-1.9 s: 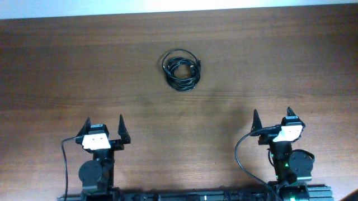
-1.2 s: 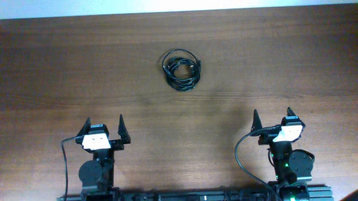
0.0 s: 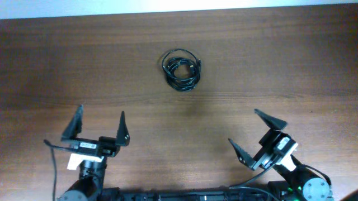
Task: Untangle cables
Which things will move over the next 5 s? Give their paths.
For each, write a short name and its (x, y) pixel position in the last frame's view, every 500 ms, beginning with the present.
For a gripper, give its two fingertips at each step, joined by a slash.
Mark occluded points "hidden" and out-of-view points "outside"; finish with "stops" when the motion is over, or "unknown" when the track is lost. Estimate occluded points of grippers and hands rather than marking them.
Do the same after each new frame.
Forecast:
black cable with small gold plug: (182, 69) (182, 69) (182, 69) (183, 69) (184, 69) (184, 69) (186, 69) (183, 42) (151, 39) (130, 61) (106, 68)
black cable with black plugs: (182, 73) (182, 73) (183, 73) (184, 73) (185, 73) (185, 73) (186, 75) (182, 73) (155, 81) (159, 90) (159, 90)
black cable with silver plug: (183, 74) (183, 74) (184, 74) (185, 74) (185, 74) (186, 74) (186, 76) (182, 74) (163, 67) (185, 73) (185, 73)
robot's left gripper: (84, 106)/(123, 112) (109, 62)/(138, 71) (142, 62)/(167, 61) (166, 83)/(184, 72) (170, 82)/(177, 78) (166, 80)/(174, 76) (173, 82)/(175, 82) (160, 28)/(160, 28) outside outside (2, 26)/(28, 13)
robot's right gripper: (232, 136)/(255, 109) (239, 109)/(263, 89) (221, 99)/(247, 100) (220, 98)/(246, 101) (220, 98)/(246, 101) (220, 98)/(246, 101) (221, 99)/(246, 103) (221, 101)/(247, 105) stops

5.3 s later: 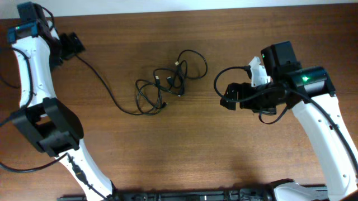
black cable with small gold plug: (92, 73) (84, 74) (84, 74) (87, 76) (98, 81) (48, 56) (41, 56) (52, 55) (57, 54) (58, 53) (55, 54)
robot's left gripper: (58, 64)/(82, 50) (112, 87)/(135, 80) (141, 107)/(158, 109) (152, 108)/(158, 110) (151, 93)/(151, 93) (58, 20)/(58, 20) (91, 24)/(91, 24) (81, 38)/(81, 38) (57, 53)/(65, 47) (108, 44)/(126, 41) (110, 41)/(110, 41)

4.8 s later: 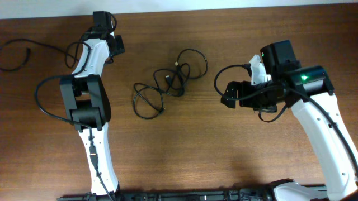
black cable with black plugs: (157, 93) (157, 93) (157, 93) (157, 93) (157, 93) (174, 70) (163, 44) (166, 49) (171, 49) (154, 49) (95, 45)
black cable with silver plug: (185, 73) (185, 73) (185, 73) (185, 73) (185, 73) (189, 76) (179, 79) (177, 88) (178, 95) (194, 88) (227, 87)
robot's left gripper: (113, 49)/(113, 49) (90, 38)/(90, 38) (111, 56)/(128, 48) (110, 73)/(135, 67) (136, 76)/(147, 89) (153, 55)/(153, 55) outside outside outside (108, 16)/(108, 16) outside
robot's right gripper: (223, 101)/(249, 104) (224, 105)/(250, 108) (226, 104)/(253, 108) (225, 105)/(253, 110) (226, 107)/(253, 112) (225, 106)/(253, 111) (223, 106)/(250, 111) (184, 91)/(205, 90) (164, 85)/(185, 81) (227, 92)/(227, 92) (277, 98)/(279, 99)

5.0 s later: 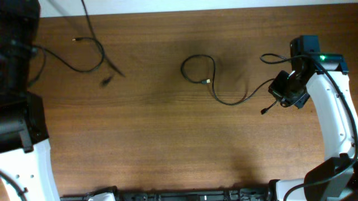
black cable with black plugs: (95, 45) (67, 80) (59, 108) (59, 113) (58, 112) (56, 109) (55, 111) (52, 111) (49, 109) stops
black cable with silver plug: (227, 87) (232, 91) stops
robot's left gripper: outside outside outside (34, 112)/(42, 90) (12, 133)/(14, 108) (8, 125)/(9, 124) (13, 105)/(13, 105) outside (92, 90)/(111, 75) (100, 114)/(122, 103) (103, 101)/(104, 100)
robot's right gripper: (277, 98)/(279, 99) (264, 94)/(290, 110) (261, 94)/(287, 110) (237, 93)/(263, 103) (185, 101)/(211, 101) stops

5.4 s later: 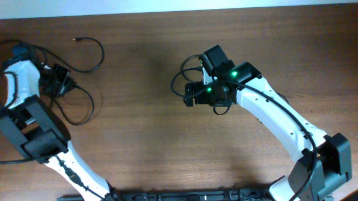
black cable with silver plug: (234, 93) (234, 93) (234, 93) (234, 93) (231, 92) (142, 95) (55, 108) (40, 127) (43, 118) stops
robot's left gripper: (75, 86)/(76, 84) (52, 95)/(55, 87) (126, 77)/(147, 69) (210, 87)/(228, 86) (218, 89)/(218, 89) (129, 47)/(129, 47) (18, 109)/(18, 109) outside (10, 132)/(10, 131) (44, 96)/(58, 80) (74, 110)/(81, 103)
robot's right gripper: (185, 100)/(211, 100) (185, 100)/(211, 100) (205, 88)/(231, 91) (278, 85)/(300, 103) stops

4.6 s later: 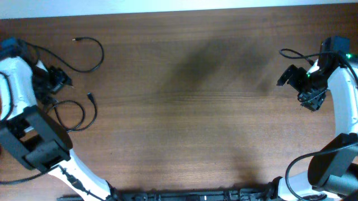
black cable with black plugs: (44, 107) (44, 107) (44, 107) (44, 107) (44, 107) (46, 103) (48, 99) (50, 94) stops
black cable with silver plug: (44, 116) (42, 118) (36, 137) (39, 154) (38, 145) (38, 148) (38, 151) (38, 154) (38, 152) stops
robot's left gripper: (58, 100)/(72, 86) (78, 107)/(78, 107) (57, 115)/(57, 115) (52, 144)/(52, 144) (57, 129)/(57, 129) (5, 171)/(9, 141) (8, 135)/(8, 135) outside outside/(1, 145) outside (72, 101)/(85, 92)

